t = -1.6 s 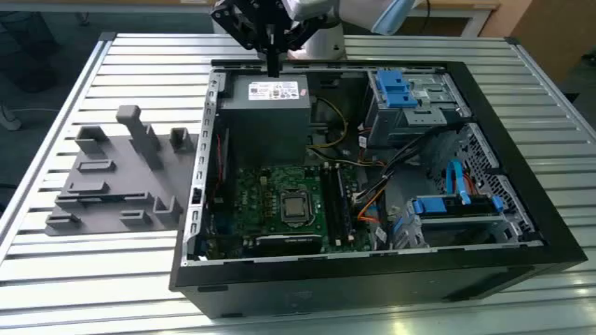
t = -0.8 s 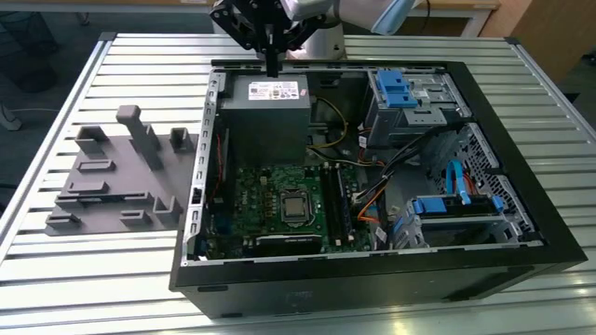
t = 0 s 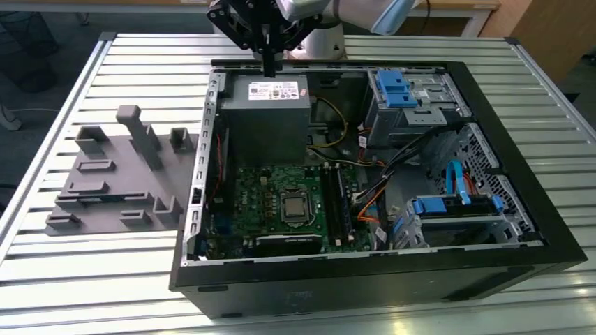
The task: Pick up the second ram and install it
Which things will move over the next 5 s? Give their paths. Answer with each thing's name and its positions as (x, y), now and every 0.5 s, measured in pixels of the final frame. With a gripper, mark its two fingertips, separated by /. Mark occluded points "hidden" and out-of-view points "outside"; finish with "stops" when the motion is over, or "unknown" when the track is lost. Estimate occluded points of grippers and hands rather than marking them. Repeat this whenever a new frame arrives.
gripper: (269, 75)/(269, 75) (267, 75)/(267, 75) (265, 75)/(265, 75) (264, 75)/(263, 75) (262, 75)/(262, 75) (261, 75)/(261, 75) (260, 75)/(260, 75) (259, 75)/(259, 75) (258, 75)/(257, 75) (254, 75)/(254, 75) (250, 75)/(250, 75)

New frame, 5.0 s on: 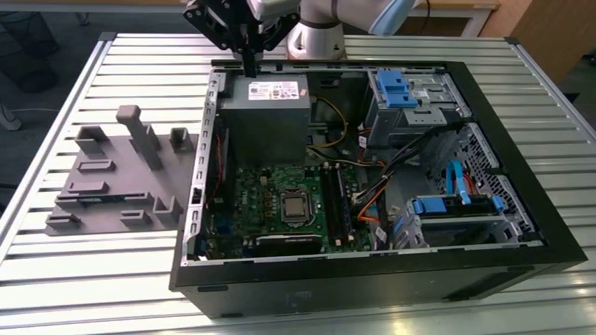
gripper: (250, 75)/(250, 75) (247, 75)/(246, 75) (243, 75)/(243, 75) (240, 75)/(240, 75) (237, 75)/(236, 75) (234, 75)/(233, 75) (232, 76)/(231, 75) (229, 76)/(229, 76) (227, 76)/(227, 76) stops

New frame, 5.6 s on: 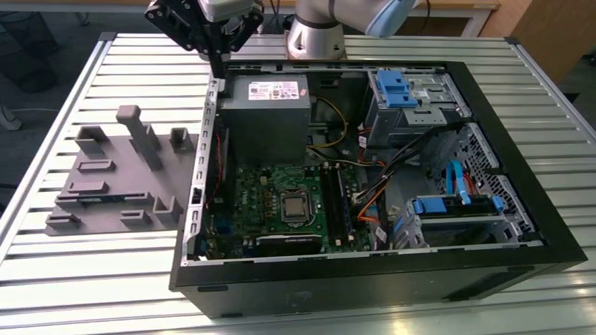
gripper: (220, 76)/(220, 76) (218, 76)/(218, 76) (216, 76)/(216, 76) (214, 76)/(214, 76) (212, 76)/(212, 76) (210, 76)/(210, 76) (208, 76)/(207, 76) (201, 77)/(201, 77) (196, 77)/(196, 77) (192, 78)/(191, 78) (188, 78)/(187, 78)

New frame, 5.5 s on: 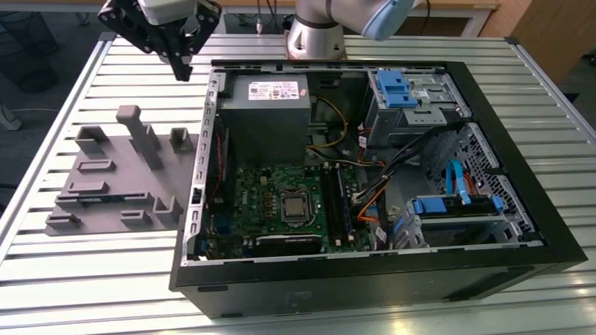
gripper: (184, 78)/(184, 78) (180, 79)/(180, 79) (177, 79)/(177, 79) (174, 79)/(174, 79) (171, 79)/(170, 79) (168, 80)/(167, 80) (164, 80)/(164, 80) (161, 80)/(161, 80) (157, 80)/(156, 80) (151, 80)/(151, 80) (146, 81)/(146, 81)

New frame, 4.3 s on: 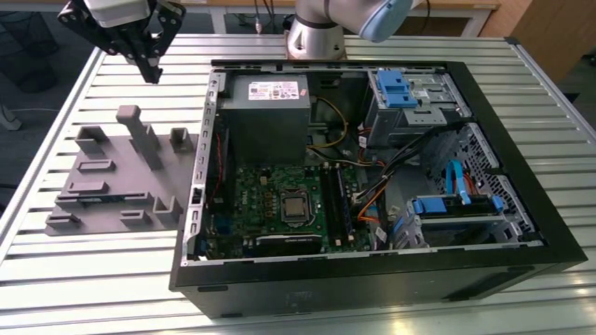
gripper: (153, 80)/(153, 80) (148, 81)/(148, 81) (143, 81)/(143, 81) (138, 81)/(138, 81) (134, 81)/(133, 81) (129, 81)/(128, 81) (122, 82)/(122, 82) (116, 84)/(115, 84) (108, 86)/(108, 86) (99, 87)/(99, 87) (91, 88)/(90, 88)

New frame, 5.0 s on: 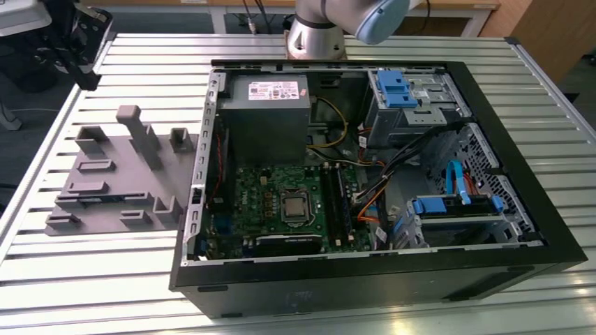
gripper: (91, 88)/(90, 88) (83, 88)/(83, 88) (77, 89)/(77, 89) (71, 90)/(70, 90) (64, 90)/(64, 90) (59, 90)/(59, 90) stops

